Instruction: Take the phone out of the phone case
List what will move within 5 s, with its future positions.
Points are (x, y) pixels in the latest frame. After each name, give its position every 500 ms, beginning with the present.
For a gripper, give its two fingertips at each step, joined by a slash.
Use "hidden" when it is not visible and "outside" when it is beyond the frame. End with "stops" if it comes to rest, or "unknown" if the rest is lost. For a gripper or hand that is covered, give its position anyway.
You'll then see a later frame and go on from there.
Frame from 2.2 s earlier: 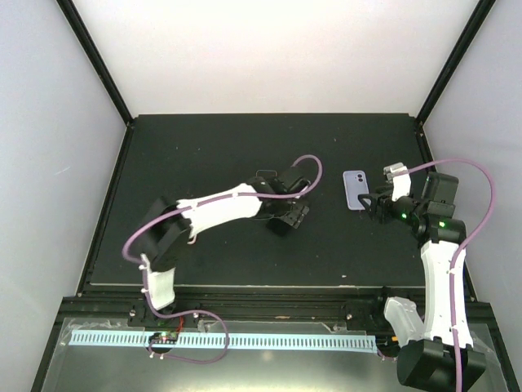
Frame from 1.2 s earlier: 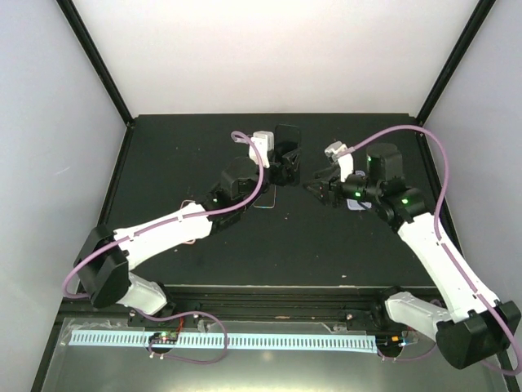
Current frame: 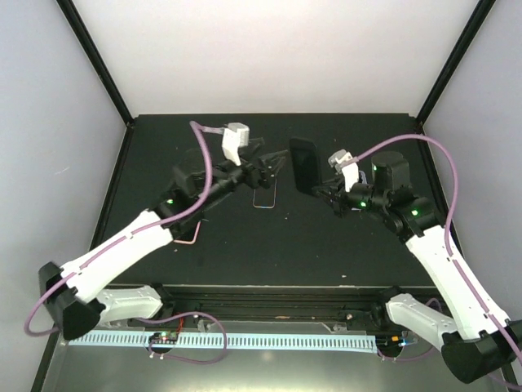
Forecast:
black phone: (305, 167) (295, 189) (290, 192) (286, 189) (285, 187) (284, 193) (280, 204) (279, 206) (281, 209) (282, 214) (281, 210)
black phone case: (305, 167) (295, 189) (290, 192) (286, 189) (285, 187) (284, 193) (280, 204) (279, 206) (281, 209) (282, 214) (281, 210)
left gripper: (288, 151)/(285, 160) (285, 181)/(281, 174) (278, 174)/(276, 168) (279, 174)/(276, 170) (281, 175)/(277, 172) (281, 182)/(277, 178) (278, 192)/(275, 187) (277, 195)/(274, 190) stops
right gripper: (313, 189)/(317, 186) (305, 210)/(310, 206) (299, 213)/(304, 210) (296, 211)/(300, 208) (295, 210)/(299, 207) (296, 220)/(300, 211) (295, 237)/(299, 219) (291, 236)/(297, 223) (293, 238)/(297, 226) (302, 235)/(301, 219) (301, 234)/(301, 215)

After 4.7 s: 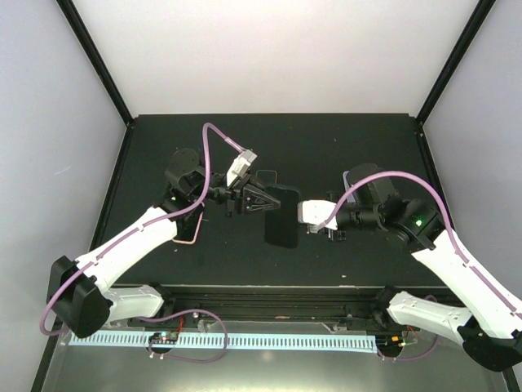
black phone: (282, 216) (279, 204) (270, 200) (257, 200) (258, 201) (257, 202) (257, 207) (258, 210) (260, 208) (259, 206) (259, 202)
black phone case: (282, 216) (279, 204) (270, 200) (257, 200) (258, 201) (257, 202) (257, 207) (258, 210) (260, 208) (259, 206) (259, 202)
left gripper: (281, 204)/(277, 198) (277, 194)/(273, 190) (269, 189)/(265, 186) (252, 190)/(249, 187) (254, 190)/(250, 186) (253, 190)/(249, 186) (252, 194)/(248, 190) (253, 197)/(249, 193) (254, 195)/(250, 191) (254, 194)/(250, 189) (254, 191)/(250, 187)
right gripper: (307, 233)/(303, 214) (296, 235)/(300, 216) (280, 235)/(286, 217) (276, 238)/(277, 218) (279, 237)/(281, 220) (279, 234)/(281, 220) (277, 224)/(280, 214) (282, 229)/(283, 210) (284, 239)/(282, 219) (280, 231)/(281, 215) (280, 224)/(282, 210)

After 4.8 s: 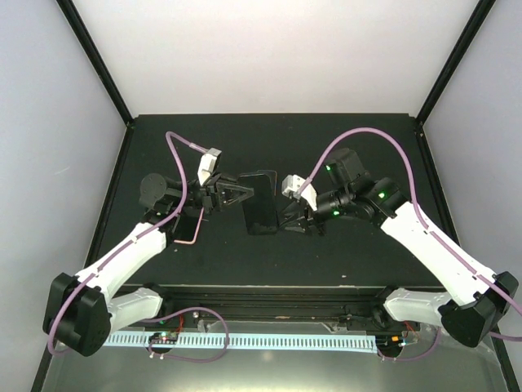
black phone: (259, 203) (261, 200) (263, 195) (268, 192) (282, 203) (296, 206) (303, 206) (302, 203) (296, 200) (295, 200) (301, 193)
black phone case: (259, 203) (261, 200) (263, 195) (268, 192) (282, 203) (297, 206) (304, 206) (303, 203) (297, 200) (298, 200) (308, 192)
left gripper: (254, 192)/(250, 188) (256, 188)/(252, 184) (258, 182)/(253, 179) (263, 175)/(258, 174) (276, 173)/(272, 177) (298, 204)/(291, 204) (308, 215)/(300, 212) (306, 210)/(297, 207) (300, 206)/(291, 204) (298, 205)/(290, 203) (303, 199)/(296, 196)
right gripper: (280, 226)/(281, 213) (280, 218)/(282, 204) (281, 209)/(283, 196) (285, 204)/(284, 195) (294, 217)/(294, 208) (305, 218)/(305, 209) (313, 217)/(312, 208) (314, 215)/(313, 205) (310, 207)/(308, 198) (310, 201)/(308, 192) (312, 199)/(311, 190)

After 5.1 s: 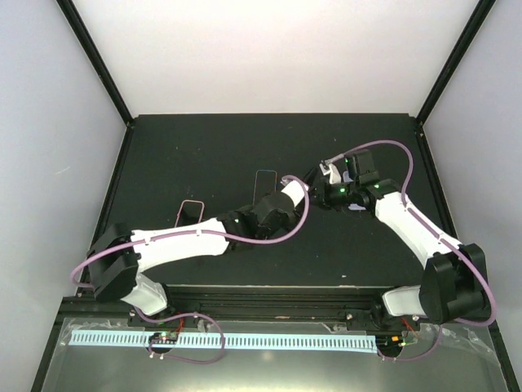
black phone: (303, 189) (252, 176) (239, 191) (237, 191) (240, 190) stops
black phone case: (311, 189) (314, 190) (308, 191) (308, 189) (310, 189) (313, 189) (315, 188) (320, 187) (329, 177) (331, 183) (331, 195)
left gripper: (305, 197)/(298, 194) (251, 189)/(244, 187) (243, 199)/(236, 197) (239, 197)/(233, 194) (242, 195)/(236, 194) (244, 194)/(239, 197) (246, 189)/(240, 194) (246, 185)/(234, 191) (258, 192)/(242, 187) (255, 210)/(246, 222) (237, 212)/(235, 231)
right gripper: (312, 199)/(312, 190) (320, 199)/(321, 194) (317, 201)/(318, 196) (318, 199)/(319, 194) (320, 198)/(321, 194) (321, 198)/(322, 194) (322, 198)/(323, 194) (326, 196)/(327, 193) (336, 185)/(336, 181) (338, 190)/(339, 184) (337, 196)/(338, 190)

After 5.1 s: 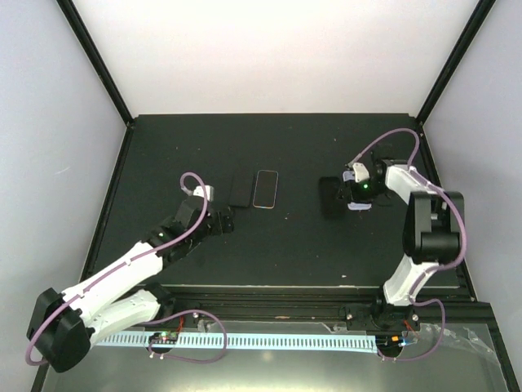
phone in pink case: hidden (188, 222) (188, 222) (191, 223) (208, 233) (209, 233) (209, 233) (209, 233) (210, 234) (213, 233) (258, 192)
left gripper: (233, 212)/(232, 229) (203, 208)/(209, 223) (194, 200)/(200, 213) (199, 193)/(204, 209) (218, 206)/(223, 220) (225, 219)/(223, 233) (226, 224)/(201, 220) (225, 225)/(201, 221) (226, 226)/(201, 222) (227, 225)/(204, 221) (269, 185)/(249, 185)
right gripper: (337, 197)/(338, 190) (333, 205)/(347, 192) (328, 216)/(339, 198) (328, 216)/(339, 198) (328, 216)/(339, 198) (328, 216)/(339, 198) (328, 216)/(339, 198) (328, 216)/(339, 198) (328, 216)/(339, 199) (327, 216)/(338, 199) (322, 204)/(335, 189)

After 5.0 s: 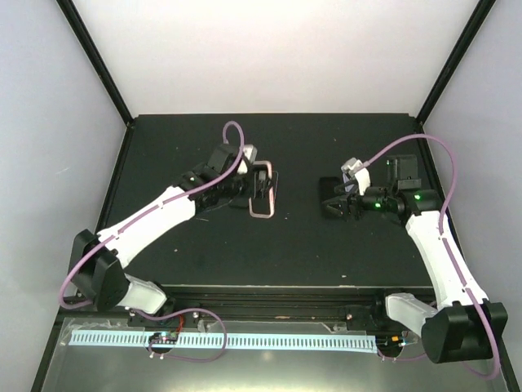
phone in pink case: (261, 189) (292, 164) (285, 171) (280, 181) (279, 204) (280, 212) (284, 219) (286, 230) (289, 232) (292, 230) (293, 230)
left gripper: (272, 182)/(252, 182) (302, 159)/(282, 163) (295, 163)/(274, 168) (283, 176)/(267, 179) (267, 202)/(261, 200) (271, 213)/(267, 211) (278, 219)/(274, 216) (281, 228)/(277, 224) (283, 230)/(278, 226) (286, 227)/(281, 223) (287, 227)/(283, 222)
right gripper: (321, 203)/(334, 189) (302, 195)/(315, 180) (294, 192)/(303, 183) (294, 204)/(300, 197) (297, 225)/(302, 220) (299, 233)/(304, 228) (302, 240)/(308, 227) (311, 250)/(309, 231) (314, 258)/(312, 240) (314, 259)/(314, 244) (314, 259)/(315, 245)

